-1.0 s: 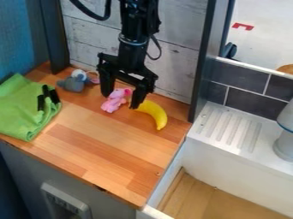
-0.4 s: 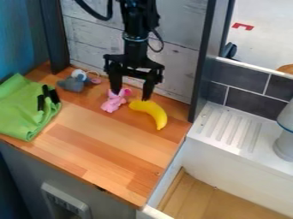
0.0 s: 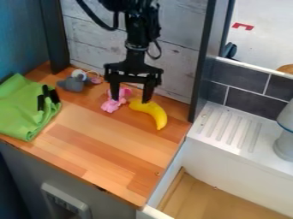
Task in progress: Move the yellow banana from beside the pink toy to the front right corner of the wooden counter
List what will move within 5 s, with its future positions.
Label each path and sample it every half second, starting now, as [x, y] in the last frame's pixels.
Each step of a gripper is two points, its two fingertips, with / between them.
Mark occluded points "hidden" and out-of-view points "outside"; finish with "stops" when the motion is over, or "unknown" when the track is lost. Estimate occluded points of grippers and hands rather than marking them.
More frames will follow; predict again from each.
yellow banana: [152, 111] [150, 112] [147, 112] [145, 120] [140, 109] [135, 114] [136, 141] [136, 169] [136, 175] stops
black robot gripper: [115, 100]/[145, 103] [125, 108]/[153, 107] [135, 116]/[160, 111] [137, 126]/[157, 123] [131, 116]/[149, 117] [125, 121]/[144, 126] [126, 148]/[144, 155] [126, 176]/[143, 184] [114, 179]/[142, 192] [110, 111]/[138, 127] [88, 69]/[109, 86]

